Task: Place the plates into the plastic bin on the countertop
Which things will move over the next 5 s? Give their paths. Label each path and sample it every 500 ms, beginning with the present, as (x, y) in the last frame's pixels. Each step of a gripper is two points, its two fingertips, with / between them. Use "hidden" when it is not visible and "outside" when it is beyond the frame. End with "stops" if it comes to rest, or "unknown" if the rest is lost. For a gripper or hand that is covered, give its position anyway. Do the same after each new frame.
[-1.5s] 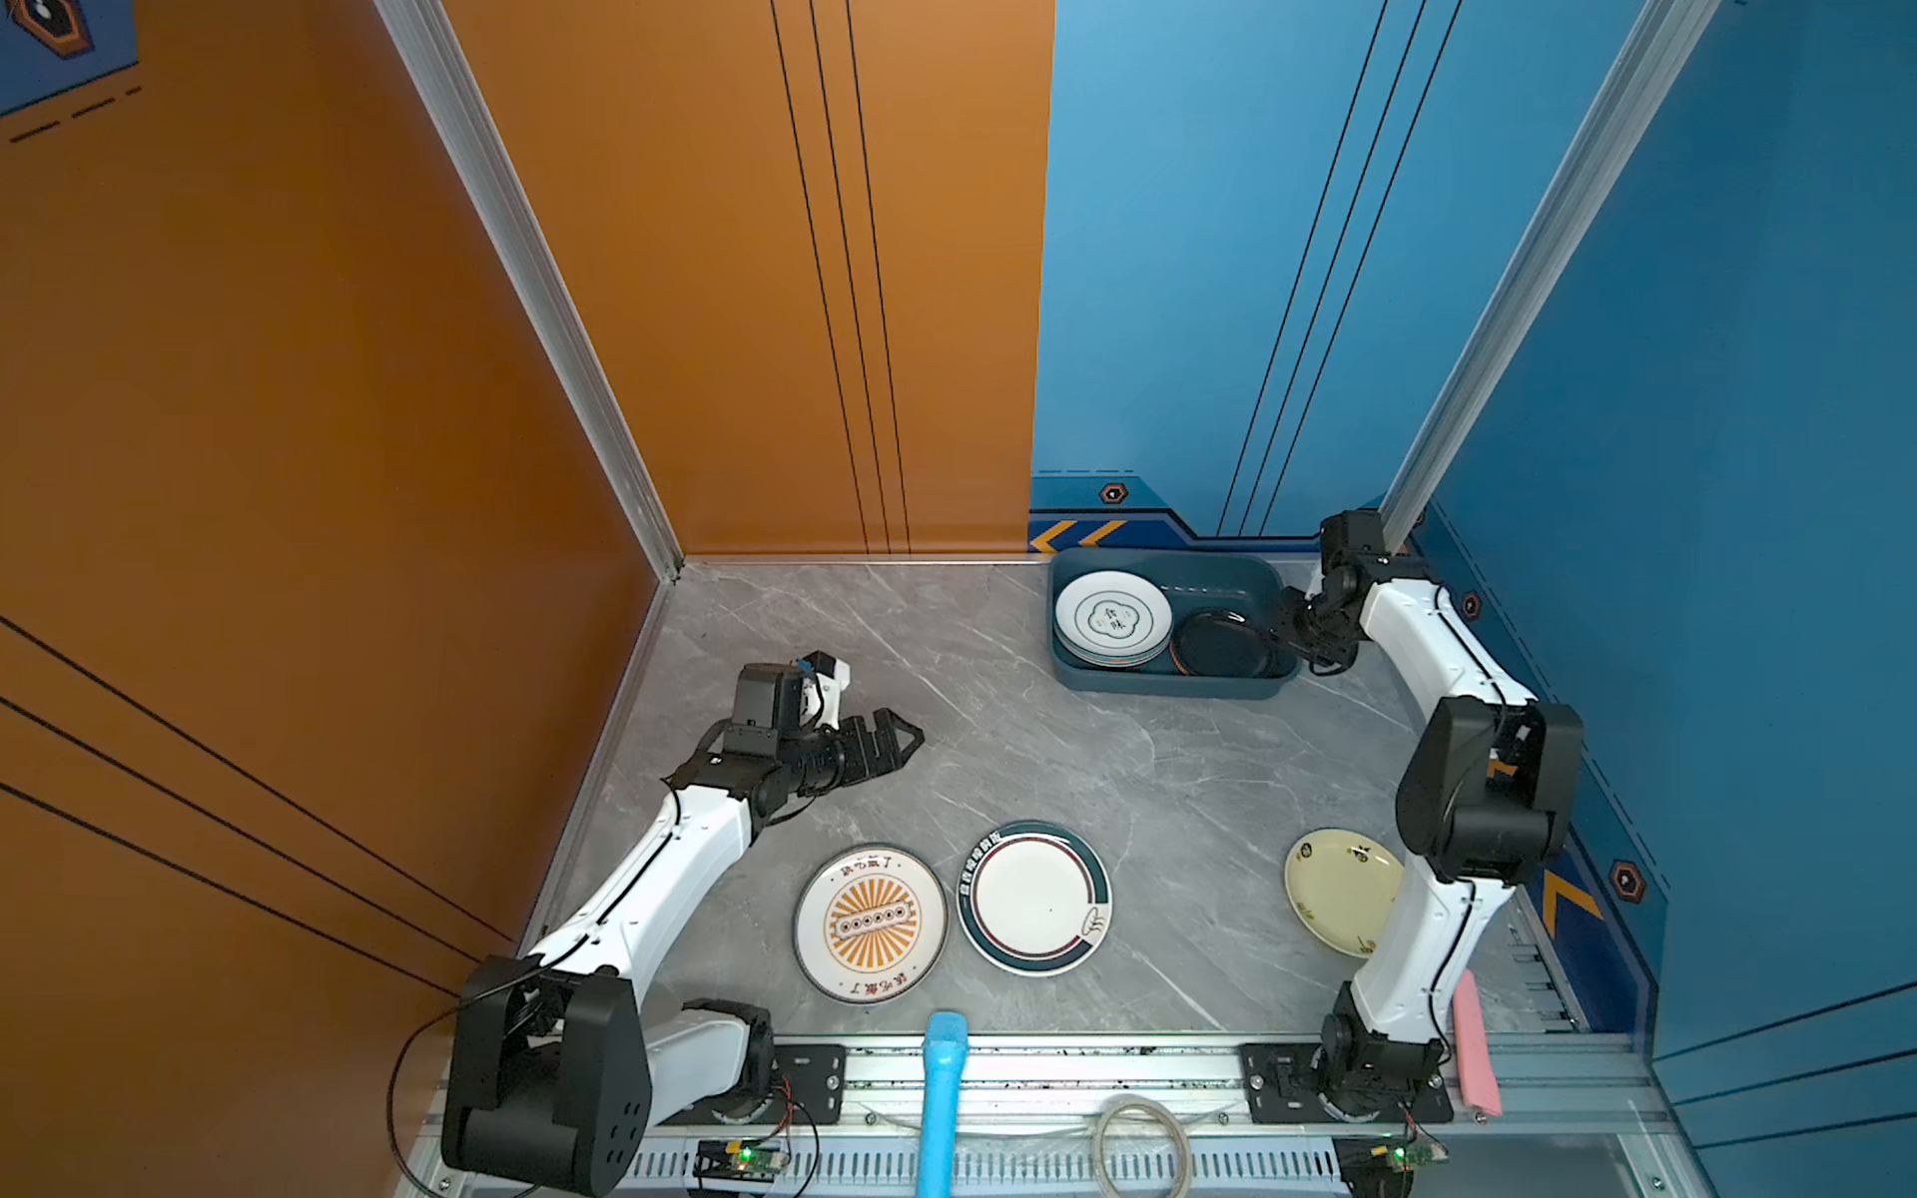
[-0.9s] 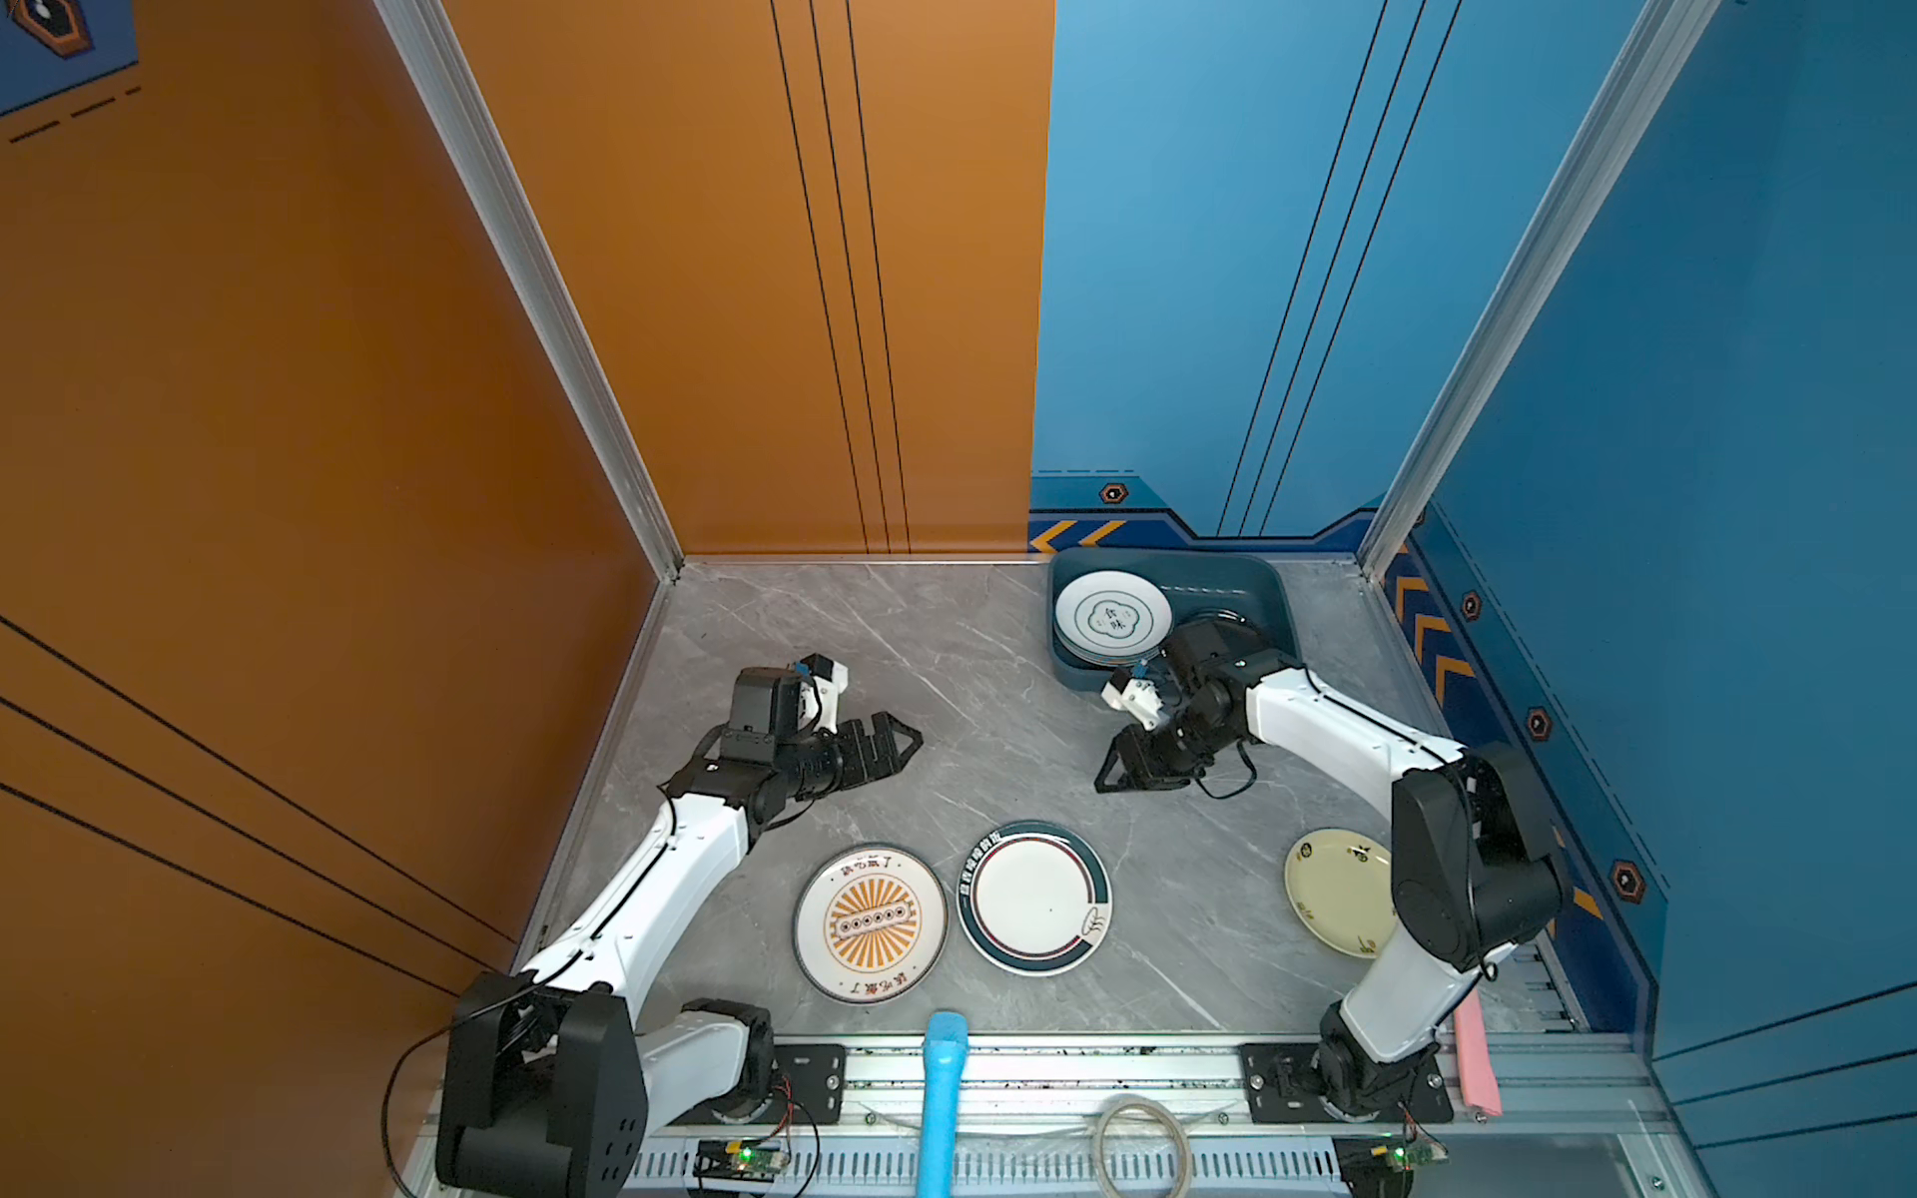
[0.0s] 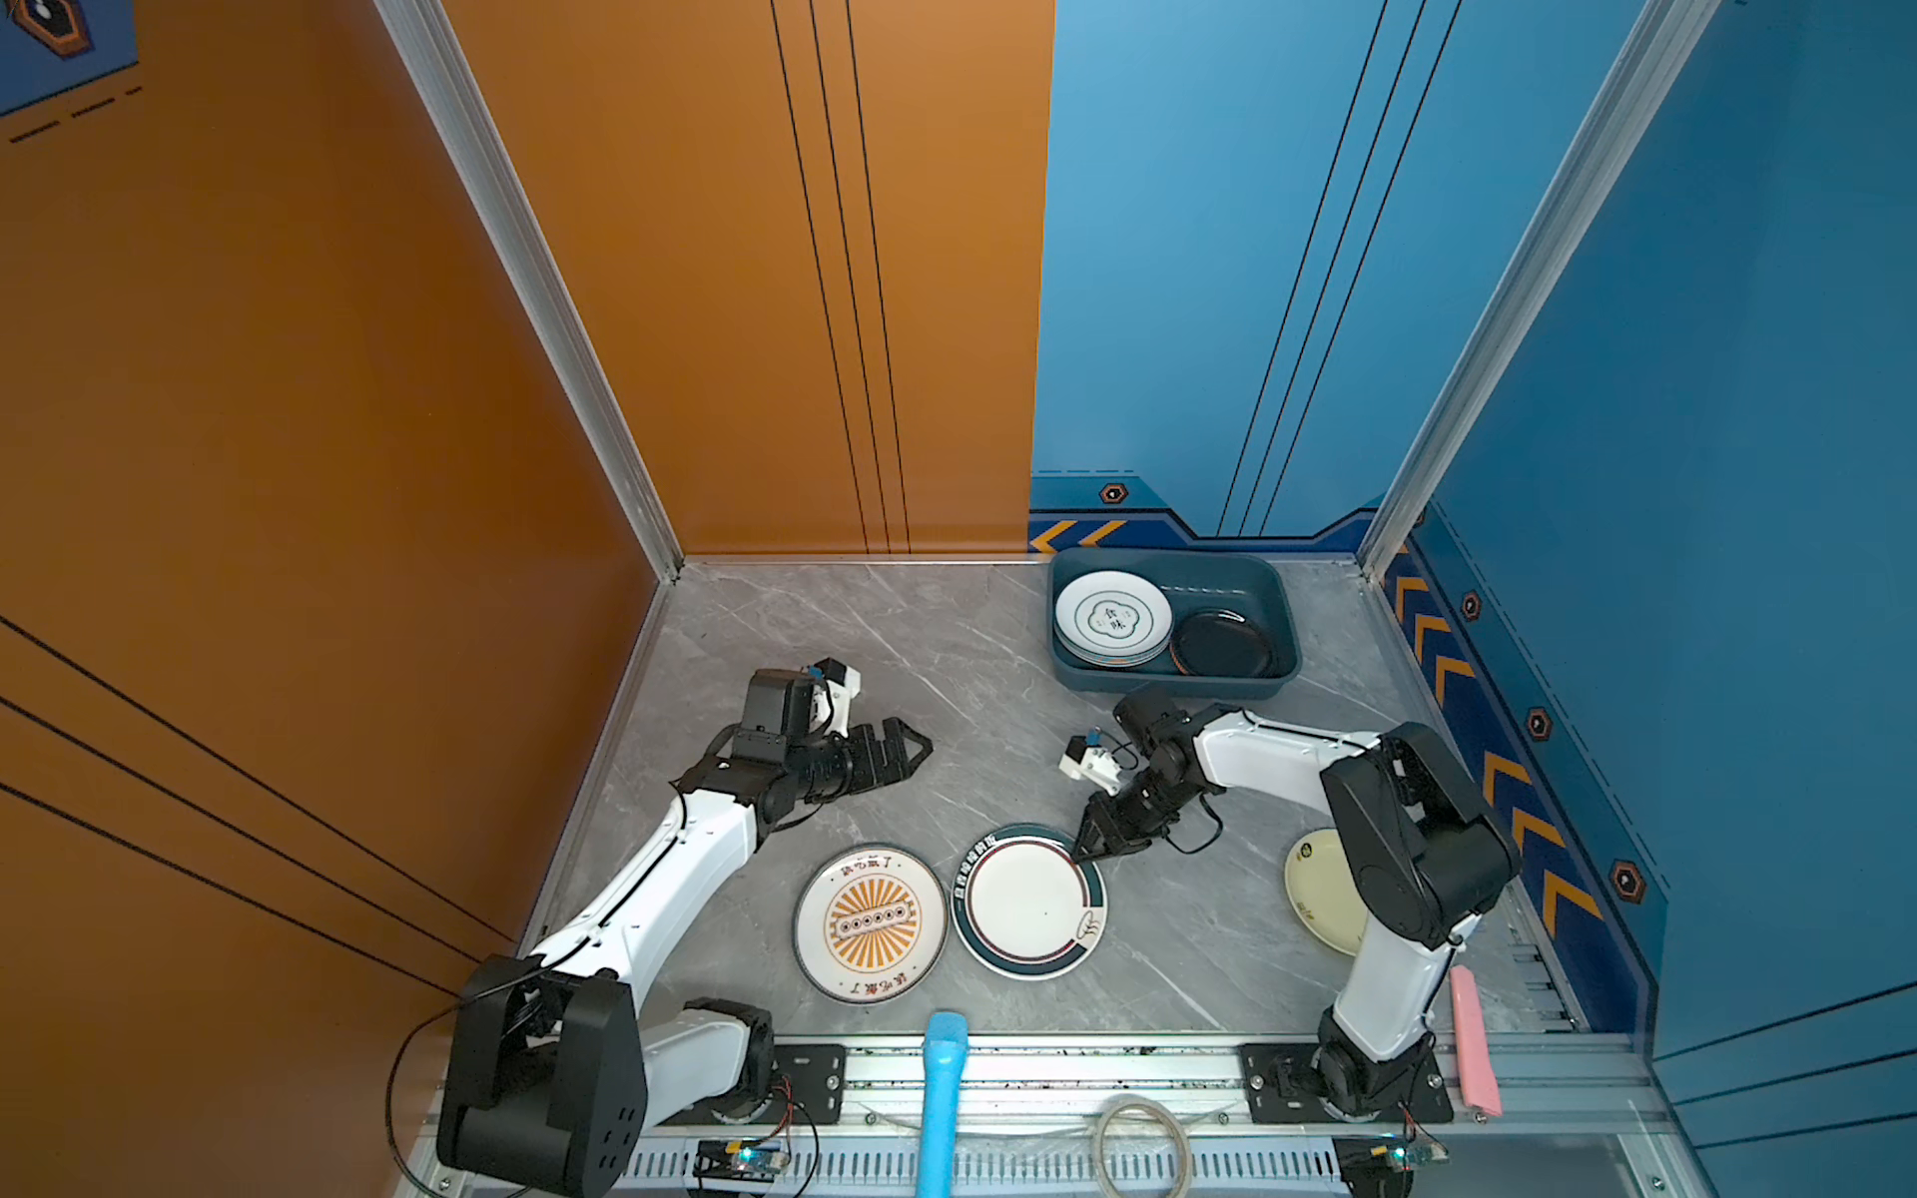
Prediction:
white plate with green rim: (1030, 901) (1024, 903) (1021, 902) (1063, 812) (1075, 769) (1072, 755) (1093, 749) (1089, 724) (1123, 640) (1137, 588) (1129, 593)
robot's left gripper: (875, 765)/(930, 747) (878, 767)/(934, 749) (882, 766)/(938, 750) (939, 770)/(991, 761) (1006, 770)/(1025, 765) (1022, 759)/(1024, 758) (1041, 748)/(1043, 747) (1038, 752)/(1048, 748) (993, 758)/(1037, 753) (916, 762)/(969, 753) (901, 767)/(955, 756)
robot's right gripper: (1074, 861)/(1083, 859) (1074, 870)/(1081, 868) (1073, 869)/(1076, 868) (1124, 789)/(1126, 790) (1139, 763)/(1141, 764) (1137, 760)/(1139, 761) (1118, 752)/(1124, 757) (1111, 748)/(1114, 750) (1155, 645)/(1159, 648) (1158, 586)/(1163, 590) (1145, 608)/(1149, 612)

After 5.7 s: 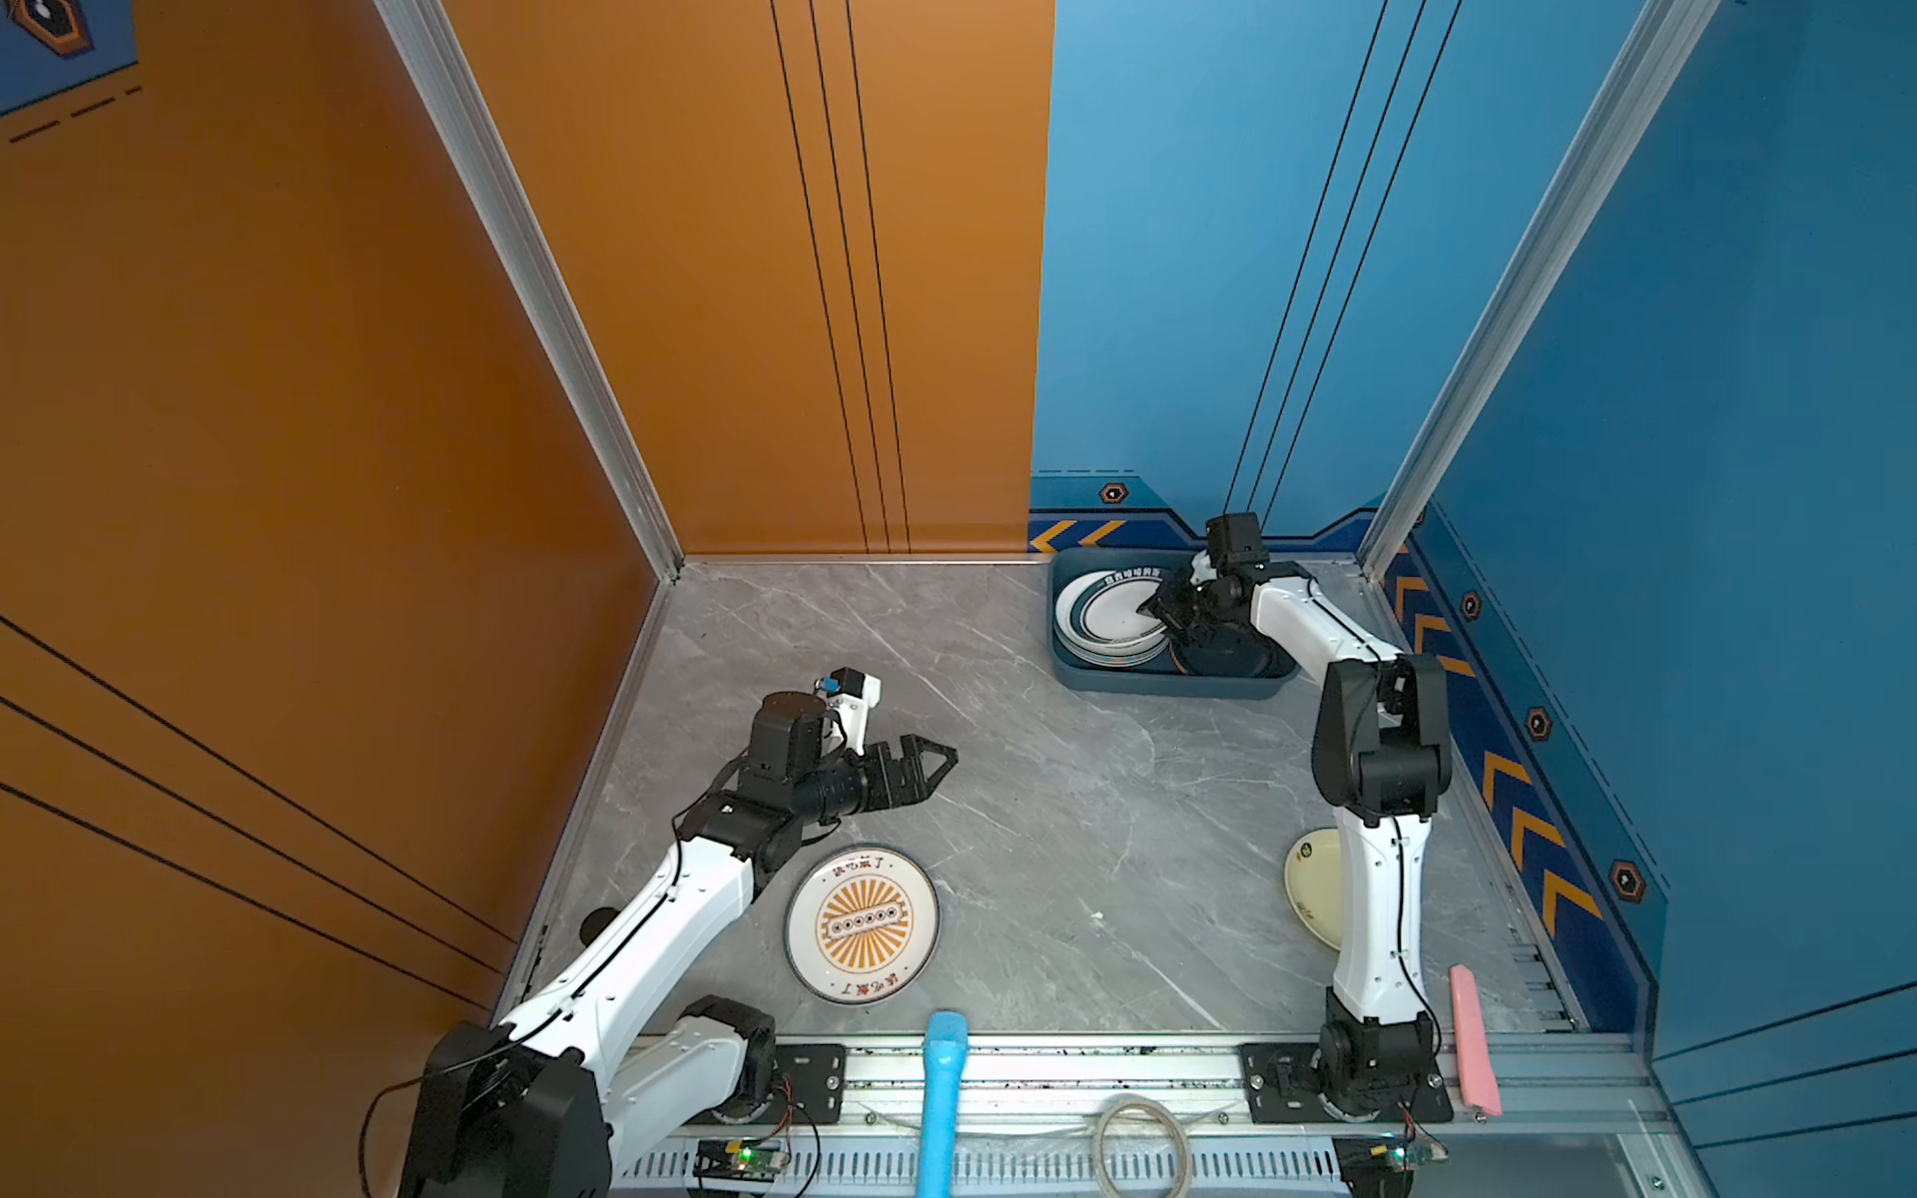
pale yellow plate: (1351, 893) (1351, 893) (1351, 893) (1351, 893) (1351, 893) (1351, 893) (1351, 893) (1342, 895) (1314, 903) (1288, 910) (1145, 839)
robot's left gripper: (901, 767)/(953, 756) (902, 770)/(954, 760) (905, 771)/(957, 761) (1011, 784)/(1069, 789) (1192, 808)/(1249, 824) (1260, 839)/(1307, 849) (1276, 859)/(1312, 866) (1288, 863)/(1312, 868) (1300, 870)/(1303, 871) (1237, 871)/(1240, 871) (1055, 792)/(1057, 792)
robot's right gripper: (1139, 609)/(1154, 624) (1140, 624)/(1160, 640) (1151, 633)/(1176, 648) (1232, 601)/(1261, 619) (1314, 692)/(1345, 715) (1337, 727)/(1364, 753) (1337, 723)/(1363, 749) (1334, 729)/(1361, 755) (1332, 732)/(1359, 758) (1326, 733)/(1352, 758) (1258, 720)/(1284, 741)

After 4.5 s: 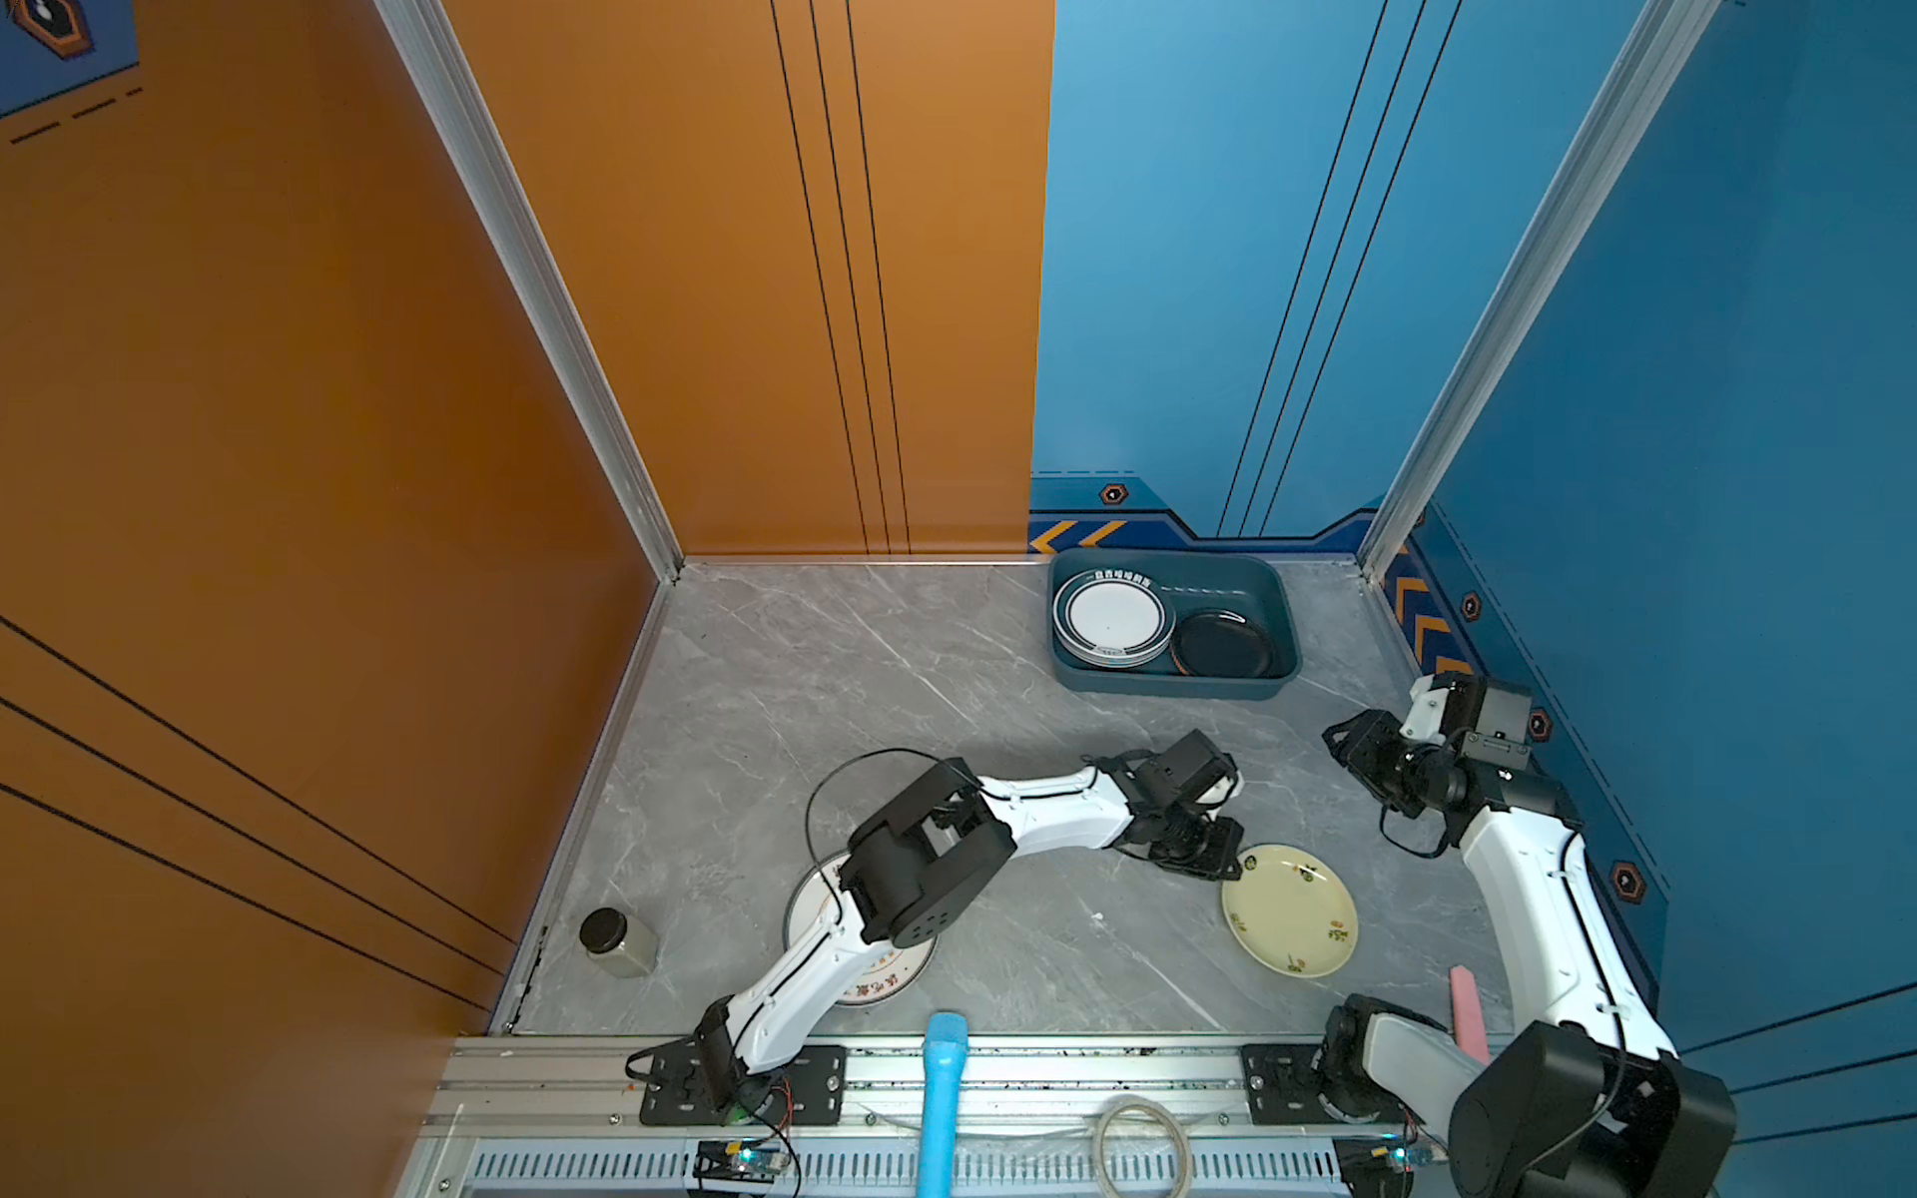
pale yellow plate: (1288, 910) (1145, 839) (1031, 781) (1033, 777) (1041, 776) (1065, 739) (1145, 649) (1213, 605) (1249, 602) (1237, 626) (1229, 631)
robot's left gripper: (1238, 871)/(1240, 871) (1055, 792)/(1057, 792) (973, 774)/(976, 773) (975, 769)/(977, 768) (993, 768)/(995, 767) (985, 773)/(1010, 768) (938, 768)/(992, 759) (889, 791)/(945, 775) stops
robot's right gripper: (1326, 733)/(1352, 758) (1258, 720)/(1284, 741) (1122, 734)/(1139, 750) (1074, 761)/(1085, 771) (1066, 773)/(1068, 775) (1073, 754)/(1076, 756) (1156, 658)/(1160, 661) (1238, 608)/(1243, 611) (1274, 606)/(1279, 609) (1264, 626)/(1269, 629) (1258, 630)/(1268, 636)

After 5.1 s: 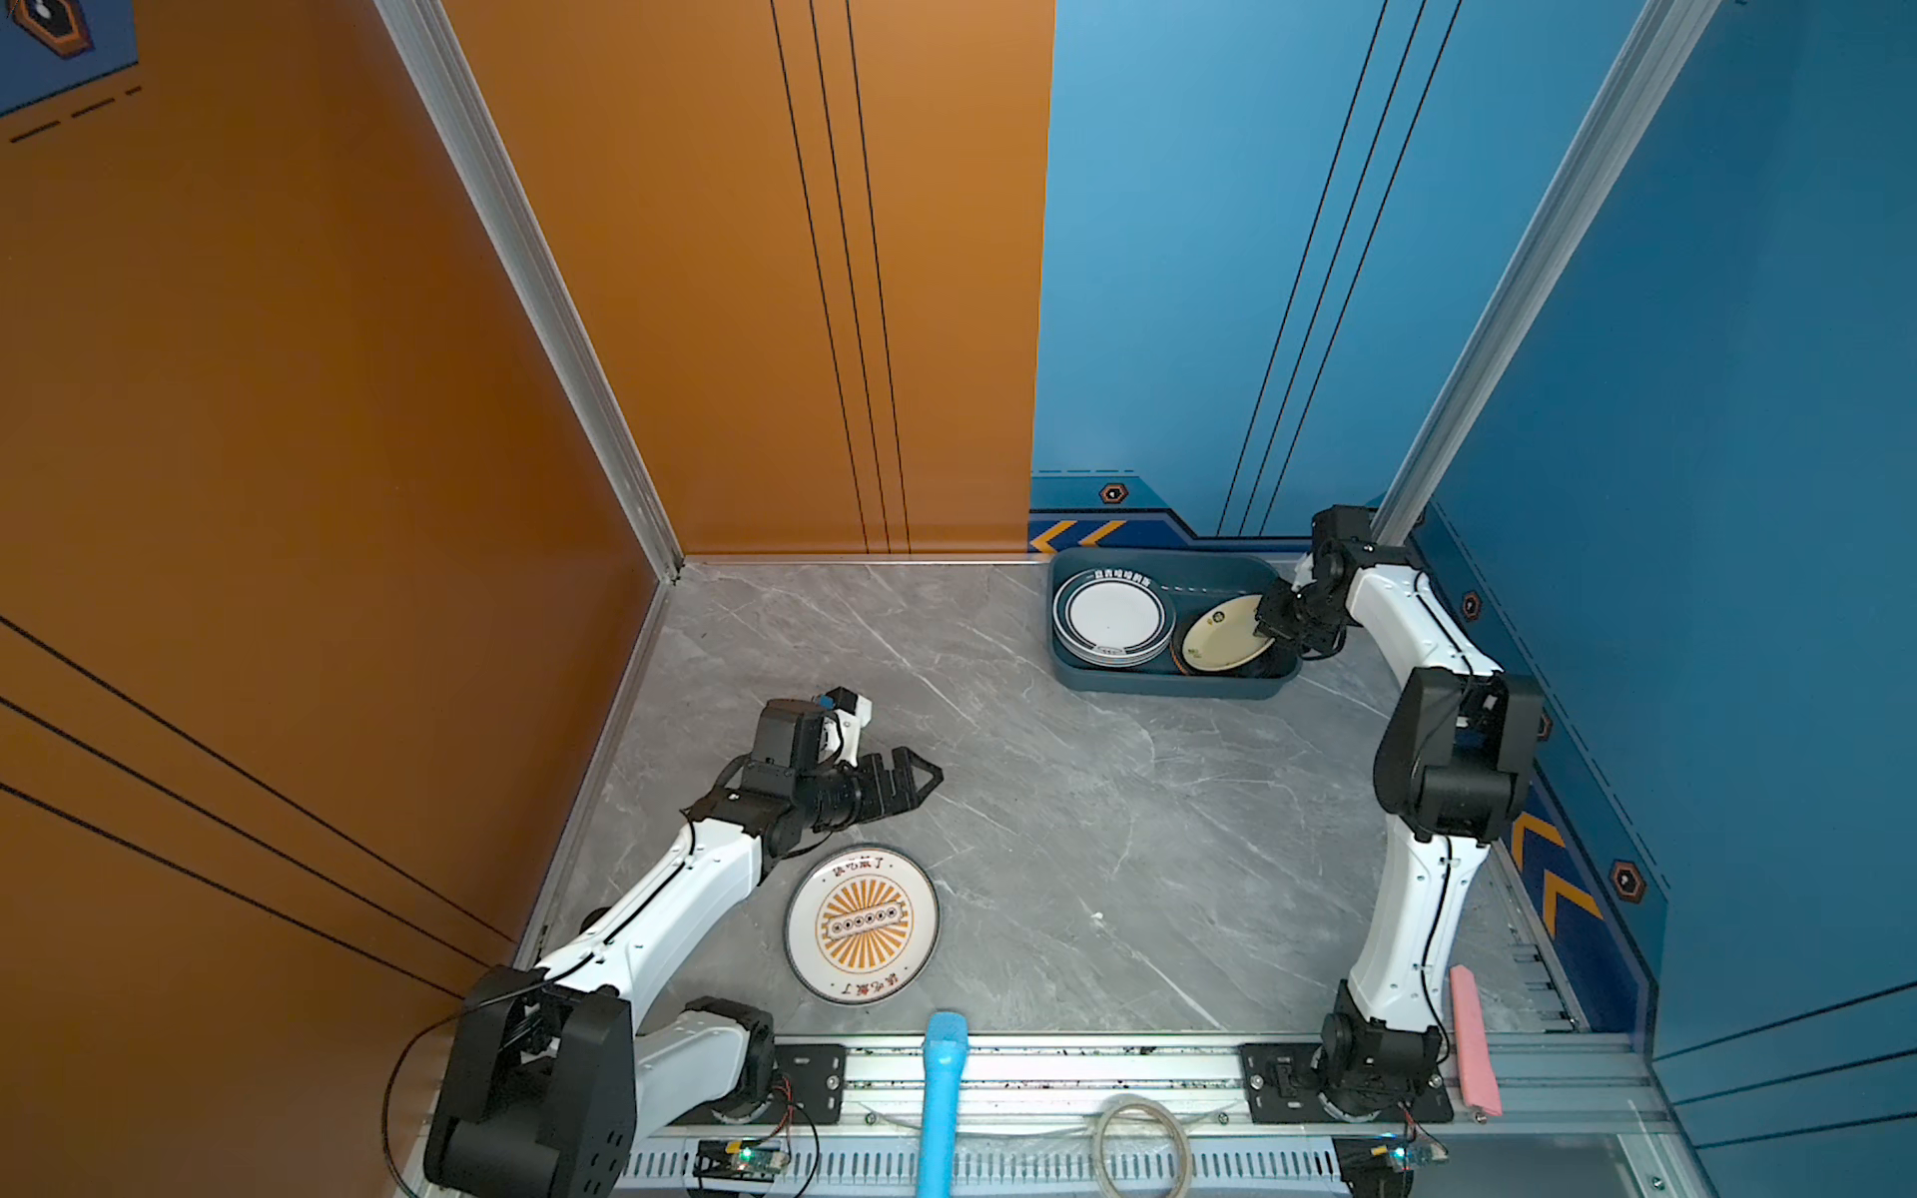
orange sunburst plate: (863, 922) (863, 922) (863, 922) (863, 922) (863, 922) (863, 922) (862, 922) (859, 921) (884, 888) (966, 795) (999, 769)
robot's left gripper: (886, 793)/(939, 775) (887, 790)/(940, 773) (887, 789)/(940, 772) (840, 767)/(893, 740) (827, 769)/(879, 739) (826, 769)/(878, 739) (826, 768)/(878, 738) (826, 767)/(878, 738) (831, 770)/(880, 739) (866, 781)/(915, 756) (925, 775)/(949, 763)
robot's right gripper: (1257, 632)/(1271, 639) (1262, 660)/(1279, 669) (1280, 650)/(1301, 661) (1114, 674)/(1135, 680) (975, 803)/(995, 804) (927, 857)/(947, 857) (912, 879)/(932, 879) (909, 895)/(916, 895) (935, 866)/(938, 866) (1033, 768)/(1035, 769) (1055, 761)/(1057, 762)

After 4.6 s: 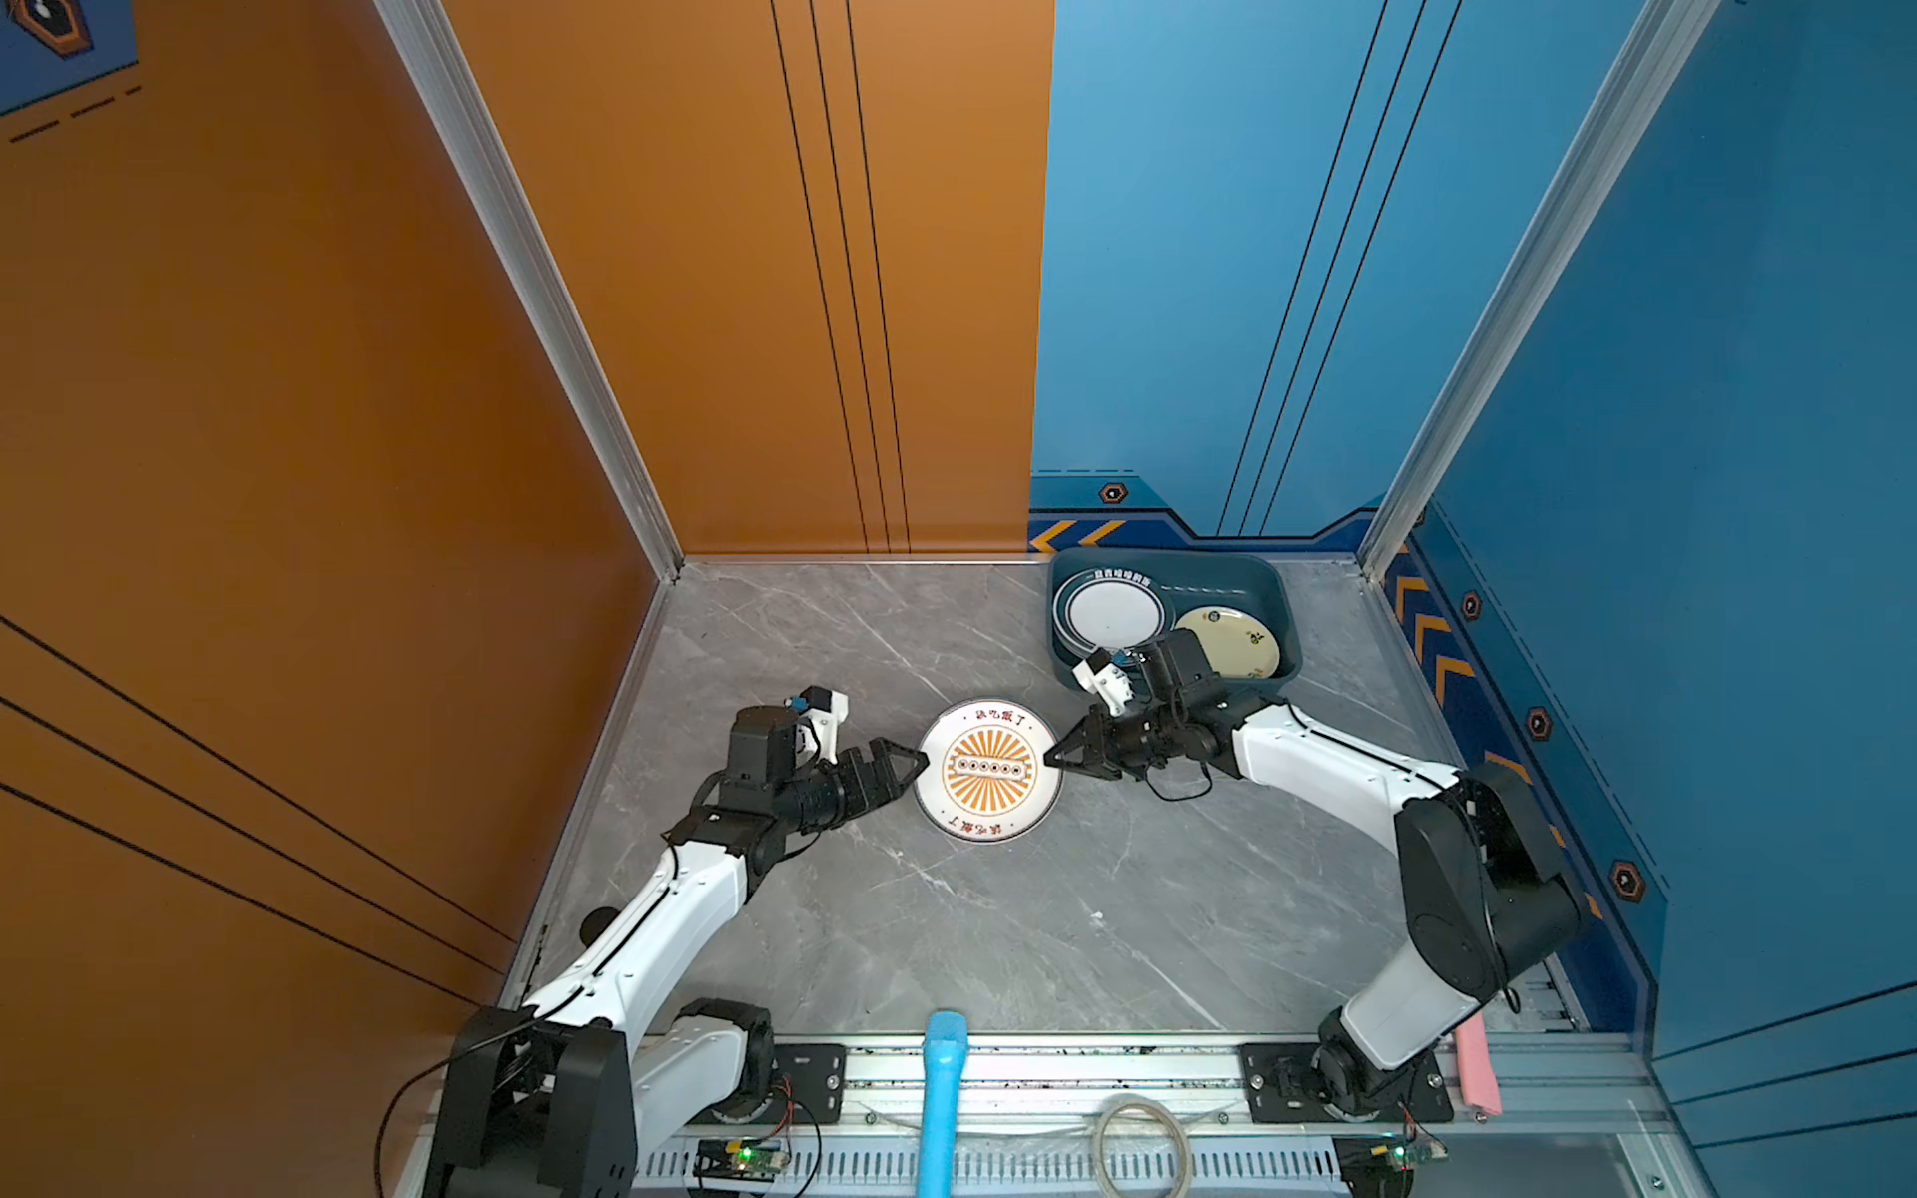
orange sunburst plate: (988, 770) (1003, 769) (1018, 768) (1033, 767) (1039, 749) (1053, 718) (1094, 655) (1126, 616) stops
robot's left gripper: (881, 784)/(926, 761) (937, 775)/(957, 765) (956, 772)/(963, 768) (981, 758)/(984, 757) (993, 739)/(995, 737) (985, 759)/(1010, 749) (920, 774)/(971, 765) (879, 797)/(933, 783) stops
robot's right gripper: (1046, 762)/(1047, 762) (1058, 763)/(1060, 764) (1068, 765)/(1070, 766) (1065, 767)/(1074, 774) (1054, 750)/(1059, 754) (1058, 746)/(1060, 748) (1130, 638)/(1133, 641) (1150, 614)/(1153, 619) (1148, 603)/(1157, 613) (1159, 604)/(1177, 618) (1159, 624)/(1179, 636)

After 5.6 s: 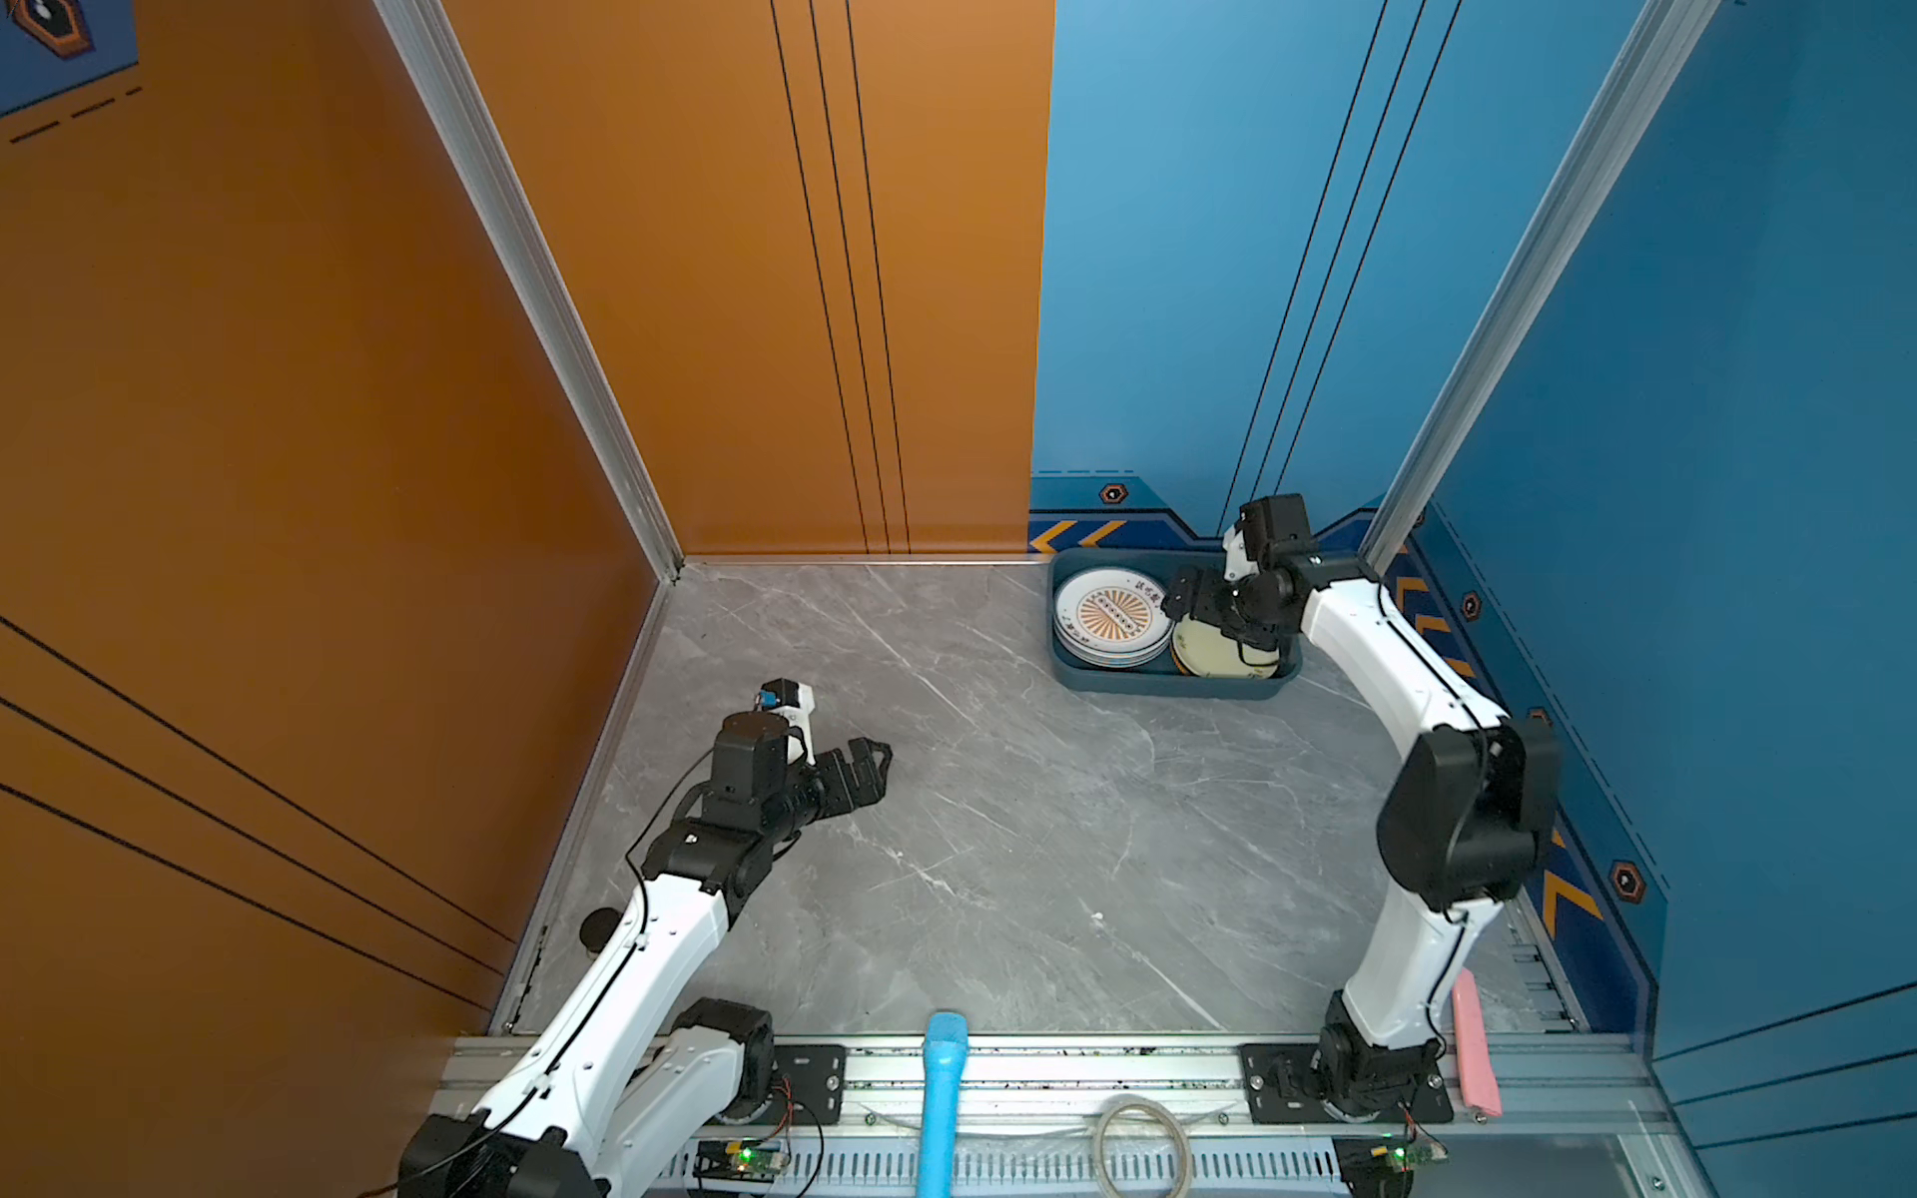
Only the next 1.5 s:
robot's left gripper: (825, 770)/(889, 753) (739, 763)/(814, 752) (732, 738)/(806, 729) (745, 720)/(818, 714)
robot's right gripper: (1164, 606)/(1227, 628) (1204, 712)/(1273, 723) (1243, 737)/(1317, 749) (1248, 723)/(1321, 733)

